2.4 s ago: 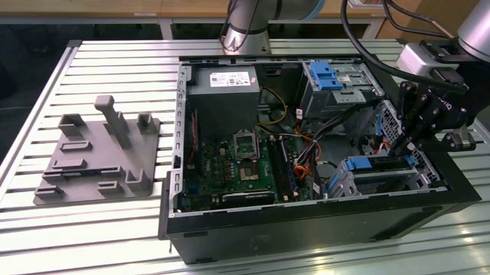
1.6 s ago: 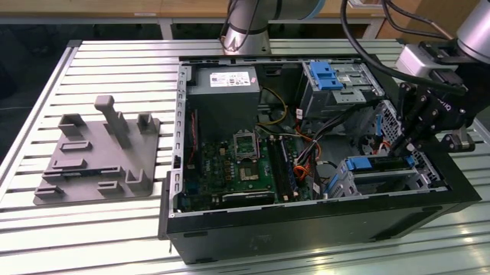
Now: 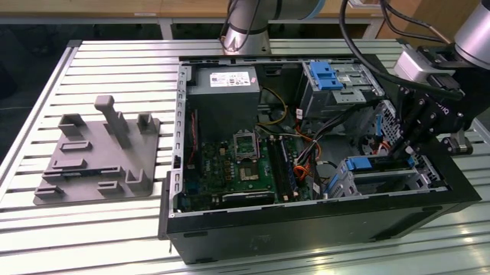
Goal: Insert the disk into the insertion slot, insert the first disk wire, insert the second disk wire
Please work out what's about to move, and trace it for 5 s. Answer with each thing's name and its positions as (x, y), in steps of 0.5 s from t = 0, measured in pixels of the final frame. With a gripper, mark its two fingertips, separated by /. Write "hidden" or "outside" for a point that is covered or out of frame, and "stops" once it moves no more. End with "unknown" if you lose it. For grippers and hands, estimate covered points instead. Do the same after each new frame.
gripper: (396, 154)/(398, 157) (395, 155)/(397, 158) (394, 156)/(396, 159) (393, 157)/(395, 160) (392, 155)/(396, 161) (397, 142)/(407, 158) (401, 130)/(419, 155) stops

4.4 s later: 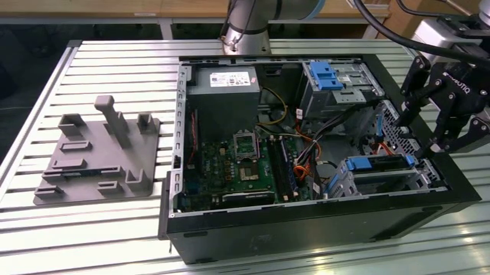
gripper: (401, 127)/(421, 156) (401, 127)/(421, 155) (400, 123)/(421, 150) (401, 126)/(423, 150) (397, 121)/(420, 143) (393, 115)/(412, 132) (390, 114)/(404, 125) (380, 115)/(393, 126) (376, 117)/(389, 127) (375, 120)/(388, 130) (376, 123)/(390, 132)

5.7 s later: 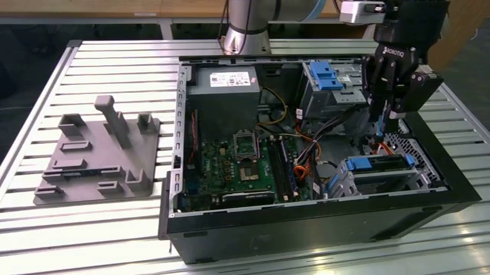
gripper: (373, 123)/(386, 132) (372, 126)/(386, 135) (372, 129)/(385, 138) (372, 131)/(385, 140) (372, 132)/(385, 141) (371, 133)/(384, 142) (371, 133)/(384, 142) stops

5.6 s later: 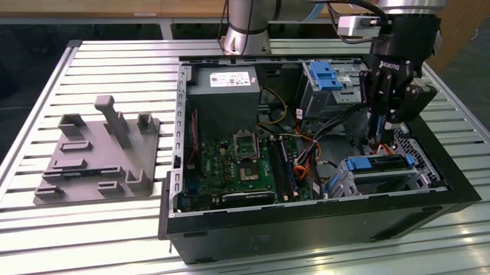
gripper: (373, 137)/(382, 143) (373, 138)/(381, 143) (376, 140)/(378, 141) (376, 140)/(378, 141) (376, 140)/(378, 141) (376, 140)/(378, 141) (379, 139)/(381, 140) (380, 139)/(382, 140) (379, 141)/(381, 142) (380, 143)/(381, 144) (379, 145)/(381, 146)

